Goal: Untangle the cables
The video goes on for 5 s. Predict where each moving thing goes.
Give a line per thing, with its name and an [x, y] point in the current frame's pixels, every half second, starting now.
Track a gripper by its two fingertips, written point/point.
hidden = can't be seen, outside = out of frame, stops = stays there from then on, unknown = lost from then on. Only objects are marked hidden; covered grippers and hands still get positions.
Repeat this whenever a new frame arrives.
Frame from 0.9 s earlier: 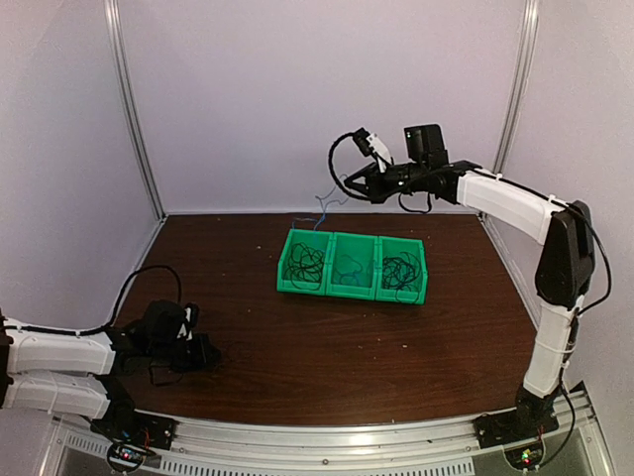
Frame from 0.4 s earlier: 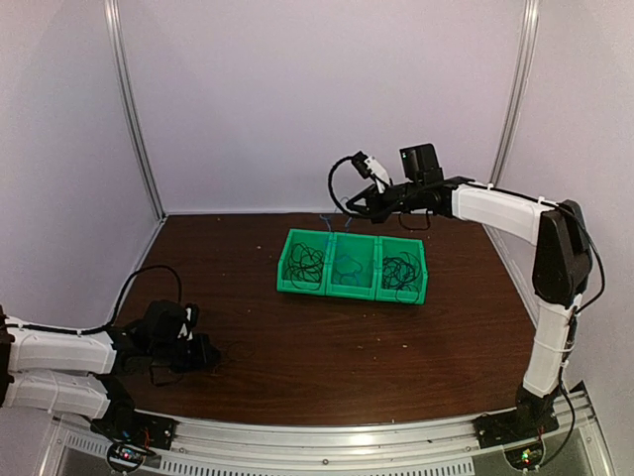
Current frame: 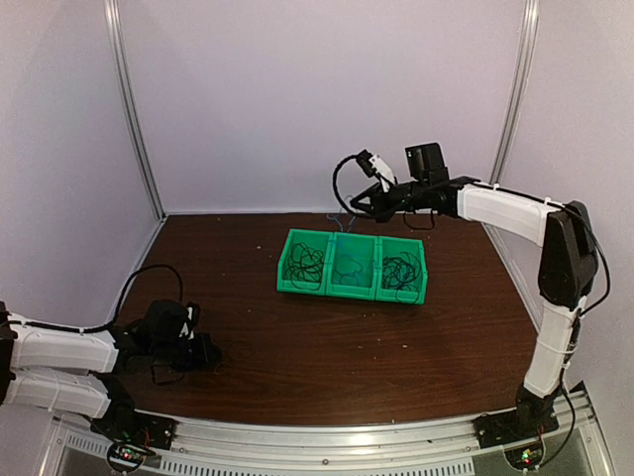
thin blue cable: [343, 222] [350, 240] [347, 264] [348, 267] hidden hidden hidden hidden hidden hidden hidden
thin dark cable: [231, 357] [231, 357] [231, 355] [234, 347] [236, 340] [237, 337] [238, 334] [239, 332] [245, 342] [253, 349] [267, 329]
robot's left gripper: [220, 353]/[220, 353] [220, 352]/[220, 352] [221, 348]/[221, 348] [230, 322]/[230, 322] [233, 311]/[234, 311] [234, 305]/[234, 305] [233, 303]/[234, 303] [234, 302]/[235, 302] [216, 330]/[226, 328] [222, 354]/[236, 354] [234, 344]/[243, 346]
robot's right gripper: [353, 204]/[353, 204] [361, 218]/[361, 218] [356, 247]/[356, 247] [331, 246]/[339, 233] [282, 319]/[283, 312] [266, 330]/[268, 320] [257, 331]/[260, 322] [252, 321]/[252, 321] [263, 329]/[263, 329] [274, 334]/[274, 334] [275, 334]/[275, 334]

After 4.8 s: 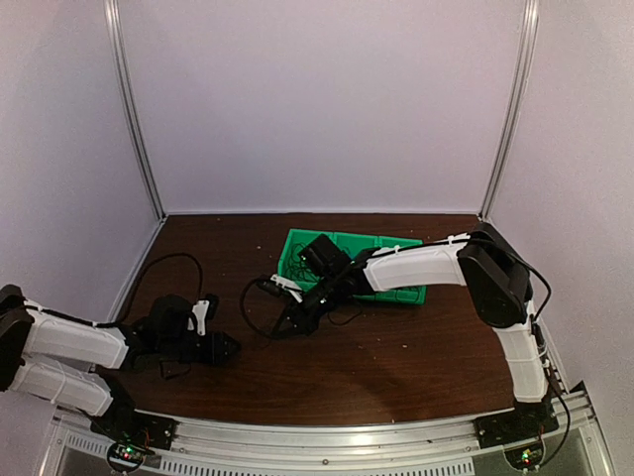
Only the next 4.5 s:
thin dark cable: [255, 349] [293, 289] [322, 245] [320, 241] [304, 251] [306, 262] stops
robot's left gripper: [227, 345]/[240, 346] [242, 341]/[243, 342] [231, 339]/[232, 339] [247, 305]/[247, 305] [292, 252]/[293, 252] [298, 257]/[299, 257] [291, 270]/[292, 269] [298, 272]/[299, 272] [309, 263]/[310, 263] [285, 253]/[309, 251]
robot's right gripper: [275, 334]/[275, 334] [287, 323]/[287, 323] [398, 165]/[398, 165] [359, 184]/[359, 184] [316, 220]/[316, 220] [312, 250]/[312, 250] [305, 260]/[305, 260] [316, 255]/[324, 249] [354, 228]/[364, 220] [424, 217]/[439, 210]

